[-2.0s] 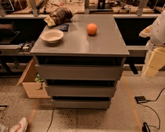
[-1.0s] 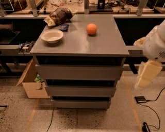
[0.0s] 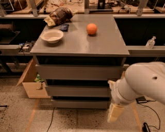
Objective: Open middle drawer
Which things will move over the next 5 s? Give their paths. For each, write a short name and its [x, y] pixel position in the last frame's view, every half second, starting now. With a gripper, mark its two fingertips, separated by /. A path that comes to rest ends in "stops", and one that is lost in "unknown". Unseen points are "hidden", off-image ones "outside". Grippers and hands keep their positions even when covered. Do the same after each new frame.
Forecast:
robot gripper: [109, 82]/[110, 121] [104, 90]/[104, 127] [105, 90]/[104, 126] [105, 89]/[103, 123] [103, 87]/[101, 115] [103, 87]/[101, 115] [102, 87]/[101, 114] [100, 85]/[98, 111] [98, 84]/[96, 108] [96, 83]/[94, 105] [93, 82]/[91, 101]

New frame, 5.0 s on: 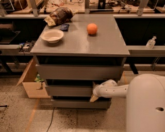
robot gripper: [93, 82]/[91, 101] [92, 84]/[90, 97] [92, 86]/[90, 95] [92, 87]/[90, 96] [92, 87]/[90, 96] [92, 87]/[90, 96] [92, 87]/[90, 96] [92, 87]/[90, 96] [92, 87]/[90, 96] [92, 87]/[90, 96] [92, 87]/[90, 98]

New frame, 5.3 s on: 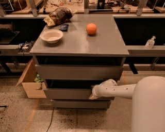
gray middle drawer: [79, 90] [80, 90] [80, 90] [80, 91] [80, 92] [80, 93] [80, 93] [80, 95] [80, 97] [79, 100] [79, 102]
robot gripper: [91, 86]/[90, 98] [92, 82]/[90, 105] [92, 82]/[90, 106] [92, 86]/[90, 104] [92, 89]/[90, 100] [92, 91]/[90, 100] [92, 92]/[90, 100] [92, 96]/[91, 104] [92, 100]/[91, 108] [93, 105]/[91, 114] [93, 108]/[92, 118]

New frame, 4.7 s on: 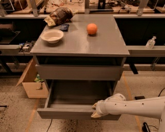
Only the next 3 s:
robot gripper: [93, 107]/[92, 116] [93, 109]/[92, 119] [93, 110]/[92, 120] [94, 109]/[92, 119] [96, 105]/[94, 119] [101, 97]/[99, 125] [106, 93]/[103, 124]

